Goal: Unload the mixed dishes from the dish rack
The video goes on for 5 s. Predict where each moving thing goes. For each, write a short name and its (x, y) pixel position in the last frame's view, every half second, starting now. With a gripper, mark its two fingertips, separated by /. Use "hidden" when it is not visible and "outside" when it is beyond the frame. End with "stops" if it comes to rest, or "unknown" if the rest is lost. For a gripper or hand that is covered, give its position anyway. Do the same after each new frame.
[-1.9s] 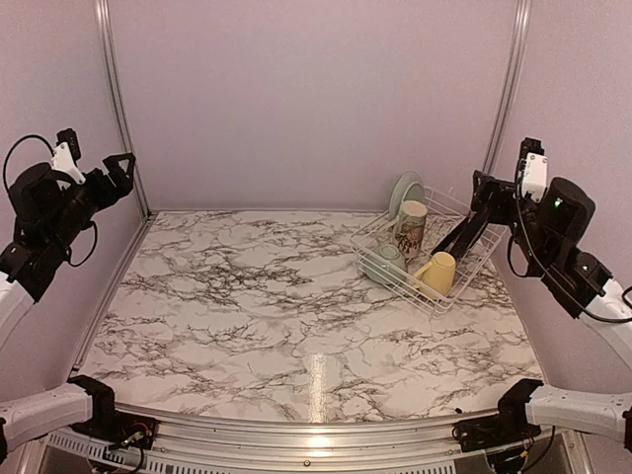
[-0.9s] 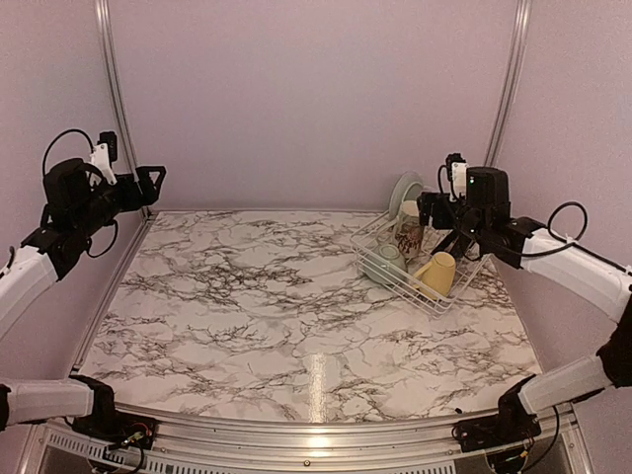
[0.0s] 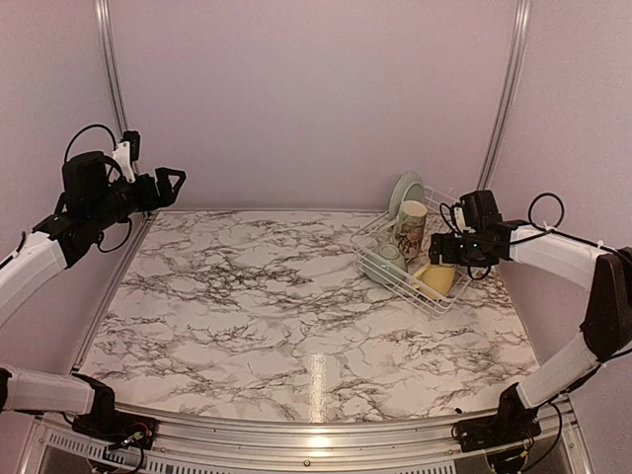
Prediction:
yellow mug: (436, 276) (437, 276) (437, 276) (438, 276) (438, 276) (437, 276) (436, 275) (436, 275) (436, 276) (436, 276) (436, 252)
robot's right gripper: (430, 253)/(464, 256) (428, 258)/(458, 262) (432, 256)/(454, 262) (435, 257)/(456, 262) (435, 256)/(456, 261) (431, 253)/(451, 252) (432, 238)/(467, 250) (434, 252)/(464, 271) (429, 260)/(457, 279) (432, 260)/(452, 277) (442, 241)/(461, 262)

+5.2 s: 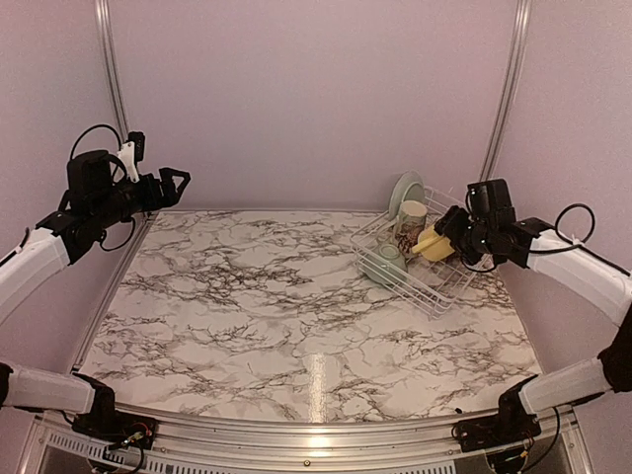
yellow mug: (436, 242) (359, 216) (309, 232) (305, 238) (306, 243) (294, 246) (245, 240) (187, 235) (168, 247) (161, 256) (160, 259)
robot's left gripper: (159, 182)/(189, 177) (210, 186)/(226, 176) (262, 228)/(260, 214) (283, 227)/(282, 218) (289, 232)/(290, 227) (291, 233)/(292, 231) (244, 223)/(248, 223) (192, 229)/(195, 230) (173, 244)/(176, 245) (170, 252)/(173, 252) (164, 252)/(178, 253)
robot's right gripper: (437, 224)/(456, 244) (355, 201)/(363, 205) (323, 219)/(321, 219) (318, 230)/(314, 232) (318, 235)/(312, 235) (320, 243)/(318, 242) (355, 225)/(377, 229) (392, 208)/(419, 213) (392, 219)/(421, 223) (387, 224)/(416, 227) (387, 223)/(416, 227)

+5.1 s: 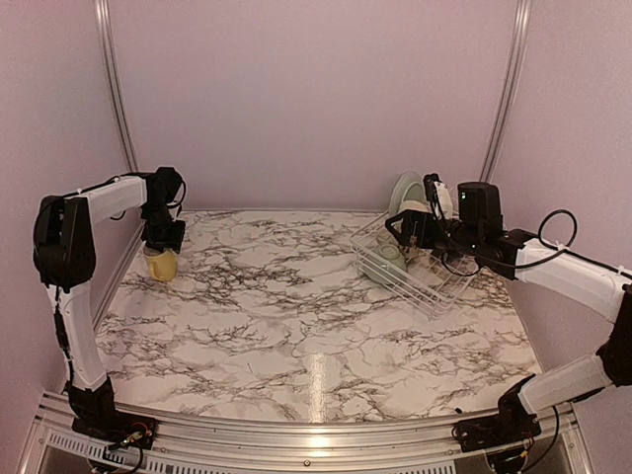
tall cream patterned mug: (409, 230) (409, 230) (409, 230) (409, 230) (409, 230) (409, 230) (409, 230) (412, 228) (406, 217) (380, 217) (339, 216)
robot's left gripper: (162, 250)/(177, 252) (135, 204)/(170, 203) (156, 181)/(186, 172) (197, 152)/(228, 151) (193, 173)/(226, 177) (189, 171)/(222, 176) (189, 172)/(222, 176) (190, 172)/(223, 176) (195, 176)/(227, 181) (210, 184)/(238, 178) (240, 218)/(245, 192)
robot's right gripper: (387, 223)/(415, 228) (398, 229)/(431, 232) (408, 224)/(442, 228) (400, 216)/(434, 221) (397, 206)/(431, 212) (399, 211)/(430, 216) (399, 213)/(425, 217) (407, 207)/(433, 212) (408, 197)/(433, 202) (391, 192)/(412, 196) (334, 206)/(351, 205)

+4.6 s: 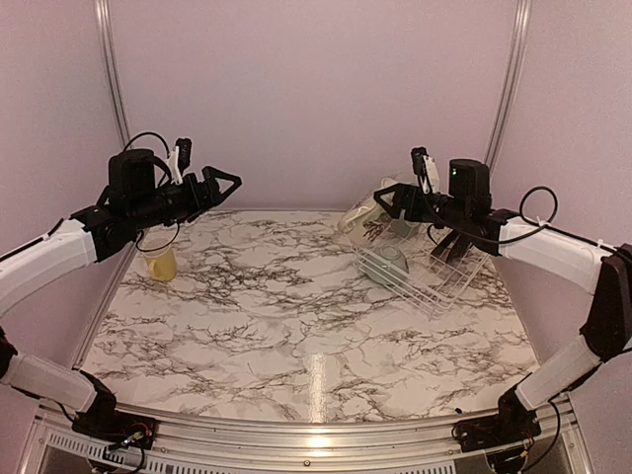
tall cream patterned mug: (370, 215) (326, 216) (307, 220) (307, 220) (304, 216) (300, 220) (285, 231) (234, 244) (208, 239) (194, 242) (197, 247)
robot's left gripper: (218, 196)/(240, 182) (248, 217)/(248, 189) (256, 225)/(252, 194) (249, 226)/(241, 195) (266, 228)/(256, 200) (279, 225)/(275, 215) (272, 209)/(272, 206) (220, 251)/(224, 251) (220, 226)/(224, 227) (208, 239)/(211, 240) (211, 243)/(214, 244)
robot's right gripper: (375, 195)/(395, 198) (326, 201)/(339, 199) (322, 211)/(328, 203) (329, 204)/(331, 191) (332, 193)/(330, 182) (332, 207)/(325, 197) (329, 218)/(327, 207) (332, 226)/(357, 218) (343, 221)/(370, 213) stops

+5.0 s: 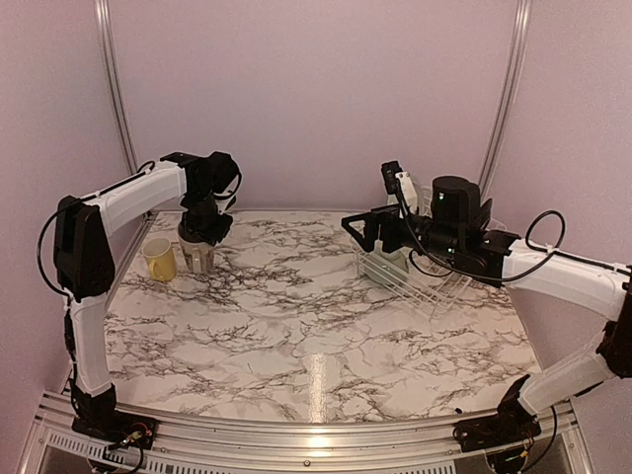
robot's left gripper: (211, 243)/(213, 244) (209, 248)/(212, 249) (205, 249)/(208, 250) (199, 245)/(208, 249) (183, 193)/(210, 201) (203, 156)/(237, 163) (200, 170)/(234, 176) (193, 171)/(228, 177) stops
robot's right gripper: (344, 222)/(372, 213) (344, 221)/(373, 213) (347, 218)/(376, 211) (348, 217)/(377, 210) (354, 218)/(386, 212) (406, 206)/(444, 211) (463, 202)/(495, 219) (476, 216)/(494, 229) (477, 218)/(489, 228) (485, 228)/(488, 231) (490, 231)/(491, 232)

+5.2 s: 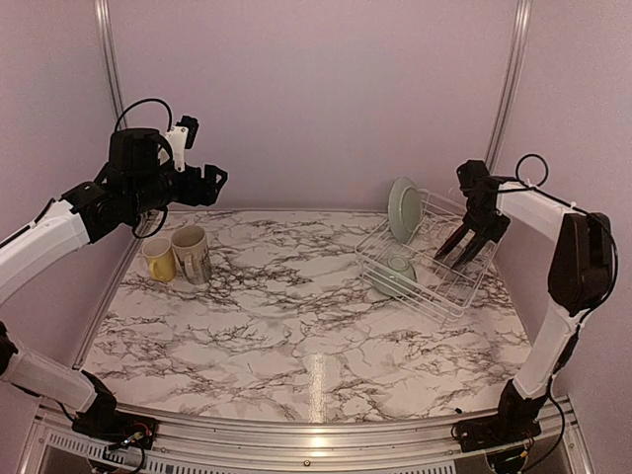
plate with dark striped rim: (477, 241) (478, 229) (486, 217) (462, 193) (404, 181) (344, 202) (294, 222) (280, 238) (258, 282) (245, 322) (241, 326)
robot's left gripper: (191, 171)/(225, 176) (188, 169)/(222, 173) (188, 170)/(222, 174) (189, 171)/(224, 174) (226, 213)/(246, 195) (264, 226)/(271, 200) (258, 233)/(263, 217) (246, 244)/(246, 243) (221, 288)/(222, 286) (211, 331)/(211, 330) (211, 331)/(212, 330)
robot's right gripper: (489, 230)/(491, 231) (491, 211)/(492, 212) (500, 204)/(502, 204) (494, 191)/(496, 192) (419, 184)/(420, 185) (354, 203)/(355, 205) (325, 221)/(325, 222) (310, 226)/(313, 230) (311, 221)/(335, 237) (353, 194)/(384, 206) (363, 195)/(395, 205)

